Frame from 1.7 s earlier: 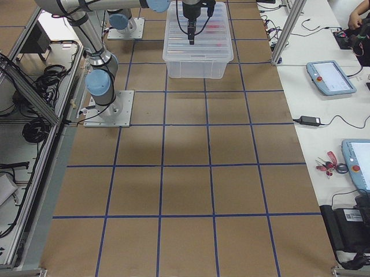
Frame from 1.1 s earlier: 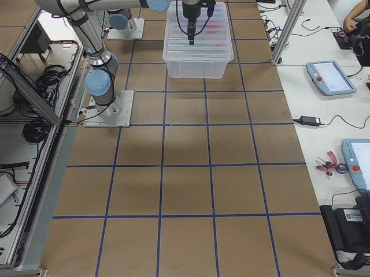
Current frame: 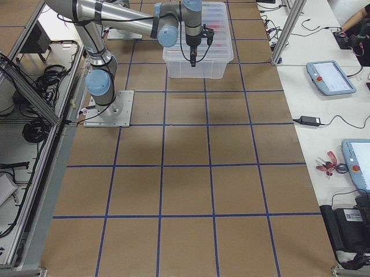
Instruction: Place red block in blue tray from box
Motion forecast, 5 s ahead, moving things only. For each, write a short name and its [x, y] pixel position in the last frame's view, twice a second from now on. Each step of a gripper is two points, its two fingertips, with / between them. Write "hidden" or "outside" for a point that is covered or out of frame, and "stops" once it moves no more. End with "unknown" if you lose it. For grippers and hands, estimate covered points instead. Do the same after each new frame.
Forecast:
clear plastic box lid: [198, 31] [198, 31] [198, 34] [198, 40] [198, 47] [199, 51] [199, 53] stops
robot's left gripper: outside outside outside outside outside outside outside/[192, 7] [191, 8]/[191, 15] [189, 15]/[190, 22] [190, 19]/[191, 25] [189, 23]/[190, 29]
robot's right gripper: [194, 55]/[193, 67] [197, 58]/[196, 70] [199, 62]/[199, 72] [200, 72]/[200, 82] [201, 80]/[202, 91] [201, 84]/[202, 95] [201, 87]/[202, 98] [201, 86]/[203, 96] [201, 62]/[201, 74] [197, 38]/[197, 50] [199, 35]/[198, 48]

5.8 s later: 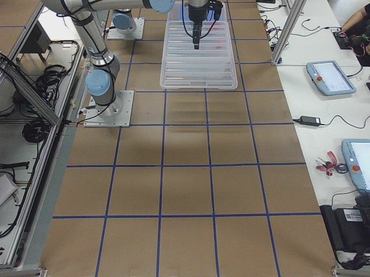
robot's left gripper: [189, 27]/[190, 33] [189, 30]/[189, 33] [193, 24]/[193, 27] [196, 8]/[197, 10] outside outside [196, 3]/[196, 5] [195, 11]/[195, 13] [195, 13]/[195, 15] [196, 11]/[196, 14] outside/[195, 3]
robot's right gripper: [199, 37]/[197, 49] [198, 37]/[197, 49] [198, 38]/[196, 49] [197, 38]/[195, 50] [195, 39]/[193, 50] [194, 39]/[193, 50] [194, 40]/[193, 51] [194, 40]/[193, 51] [194, 40]/[193, 51] [195, 43]/[193, 54] [195, 52]/[195, 64]

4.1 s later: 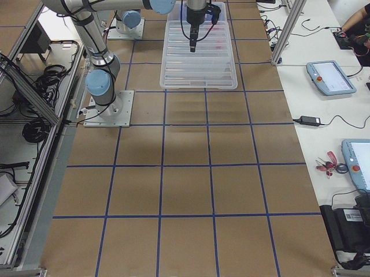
clear plastic box lid: [198, 54] [198, 54] [198, 54] [198, 54] [198, 54] [199, 49] [198, 41] [198, 35] [198, 31] stops
robot's left gripper: [196, 13]/[195, 15] [196, 7]/[196, 12] outside outside outside outside outside outside stops
robot's right gripper: [194, 40]/[193, 52] [195, 45]/[194, 56] [195, 56]/[194, 68] [191, 82]/[190, 95] [189, 92]/[188, 105] [191, 85]/[191, 98] [196, 75]/[195, 87] [199, 64]/[200, 76] [202, 60]/[203, 71] [204, 39]/[205, 51] [201, 31]/[202, 43]

